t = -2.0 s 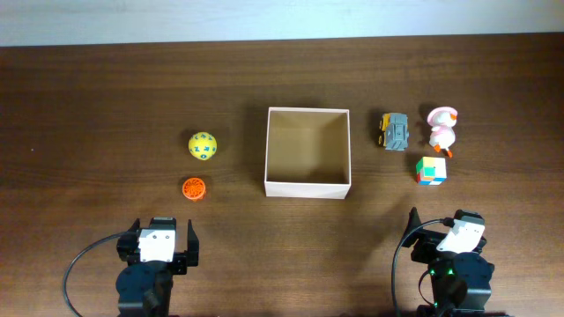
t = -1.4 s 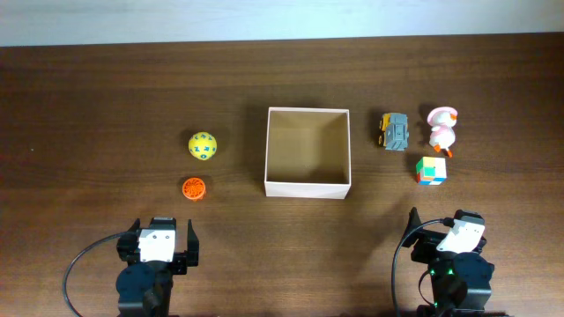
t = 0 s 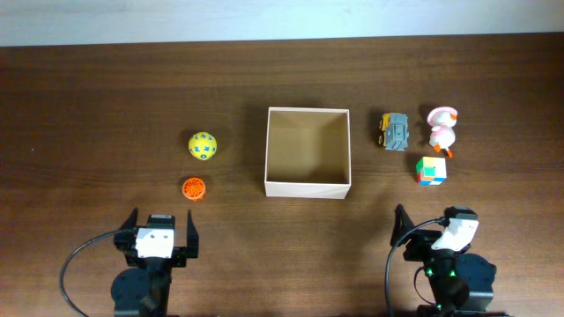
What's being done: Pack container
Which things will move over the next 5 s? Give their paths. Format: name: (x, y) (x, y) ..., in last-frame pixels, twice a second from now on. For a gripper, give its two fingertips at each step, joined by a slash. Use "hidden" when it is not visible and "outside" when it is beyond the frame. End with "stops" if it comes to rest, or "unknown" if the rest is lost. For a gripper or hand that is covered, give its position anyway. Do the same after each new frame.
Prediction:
grey and yellow toy truck: (394, 131) (394, 131) (394, 131) (394, 131) (394, 131) (395, 132) (398, 134) (351, 121) (325, 139) (323, 147) (323, 147)
robot's left gripper: (138, 210)/(187, 211) (135, 178)/(187, 184) (149, 141)/(195, 147) (157, 146)/(201, 152) stops
robot's right gripper: (400, 206)/(441, 210) (413, 182)/(462, 184) (412, 99)/(459, 106) (385, 119)/(418, 126) (378, 129)/(408, 132) (384, 133)/(402, 136) (390, 132)/(405, 134) (340, 117)/(358, 117) (313, 145)/(329, 145) (313, 144)/(339, 143) (336, 94)/(371, 94)

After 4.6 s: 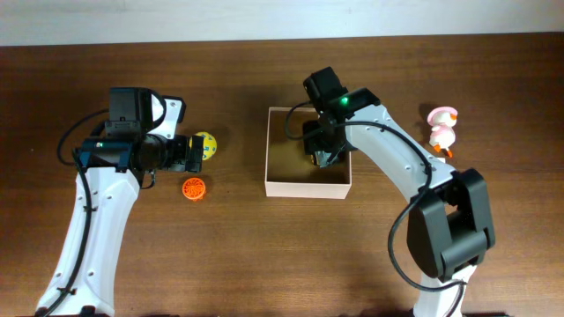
pink and white toy duck: (442, 130) (442, 130) (442, 130) (442, 130) (437, 114) hidden hidden hidden (285, 158) stops
robot's right gripper: (311, 145)/(338, 143) (369, 84)/(407, 88) (427, 118)/(461, 128) (432, 139)/(452, 144) (439, 137)/(441, 137) (364, 100)/(364, 100) (292, 149)/(292, 149) (275, 162)/(299, 157) (326, 114)/(367, 111) (433, 123)/(478, 136) (406, 158)/(442, 162)

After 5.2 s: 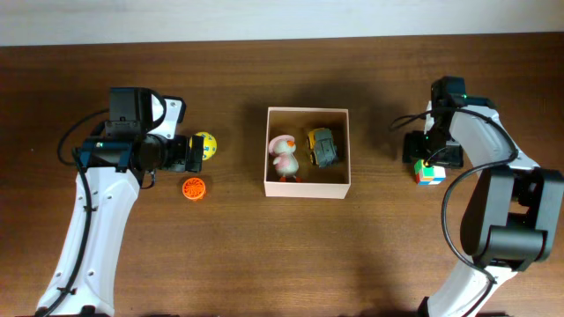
multicoloured puzzle cube: (431, 171) (428, 166) (426, 161) (404, 162) (369, 169) (335, 175) (321, 178) stops
robot's left gripper: (157, 147)/(201, 152) (157, 147)/(201, 152) (157, 147)/(201, 152) (157, 147)/(201, 152) (157, 147)/(201, 152) (157, 147)/(201, 152) (157, 147)/(201, 152) (159, 143)/(202, 148) (164, 124)/(206, 130) (172, 120)/(210, 124) (192, 145)/(212, 147)
robot's right gripper: (409, 162)/(440, 166) (416, 166)/(436, 169) (417, 168)/(434, 170) (374, 124)/(394, 124) (315, 159)/(333, 158) (316, 174)/(334, 174) (312, 152)/(343, 149) (409, 111)/(452, 122) (451, 140)/(490, 167) (444, 149)/(481, 176) (444, 149)/(481, 175)

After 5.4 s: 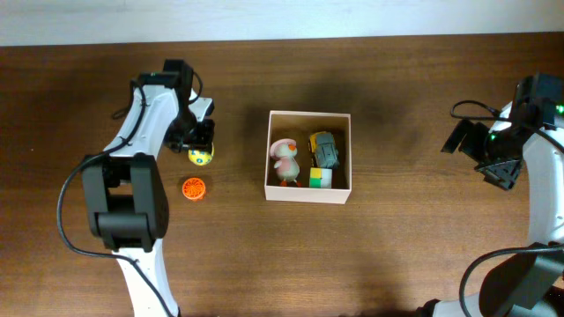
yellow ball with blue marks: (200, 151) (254, 145) (300, 141) (301, 148) (303, 152) (303, 152) (303, 152) (303, 152) (303, 152) hidden hidden
orange lattice disc: (194, 188) (194, 188) (194, 188) (194, 188) (194, 188) (194, 188) (194, 188) (194, 188) (212, 136) (261, 146) (315, 174)
robot's left gripper: (198, 149)/(212, 150) (258, 107)/(275, 114) (299, 131)/(314, 140) (278, 117)/(315, 137) (183, 110)/(229, 117) (173, 155)/(213, 156) (181, 189)/(212, 189) (187, 195)/(207, 194) (200, 135)/(222, 136) (291, 146)/(311, 157) (301, 163)/(333, 183)

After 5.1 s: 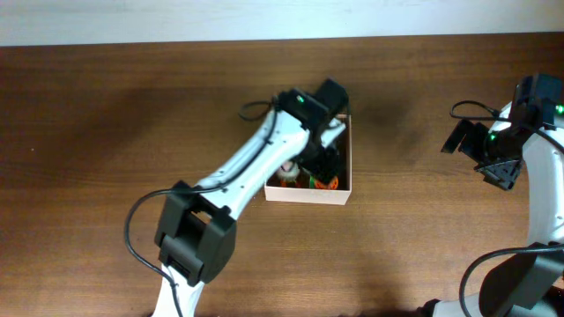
robot's left gripper: (295, 157)/(329, 177) (173, 104)/(225, 111) (108, 116)/(164, 109) (108, 116)/(164, 109) (108, 116)/(164, 109) (108, 116)/(164, 109) (108, 116)/(164, 109) (108, 116)/(164, 109) (92, 109)/(151, 100) (110, 138)/(170, 144) (142, 199)/(193, 206)
robot's right gripper: (444, 149)/(481, 176) (443, 149)/(481, 176) (443, 149)/(481, 175) (383, 144)/(430, 149) (436, 153)/(487, 164) (422, 207)/(466, 219) (412, 213)/(454, 224) stops

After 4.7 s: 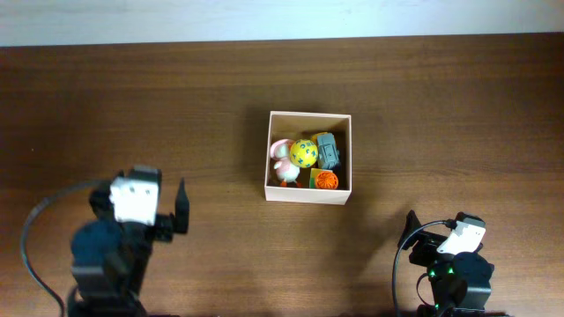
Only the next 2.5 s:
robot's left gripper: (124, 173)/(180, 180) (149, 206)/(197, 213) (154, 210)/(201, 218) stops

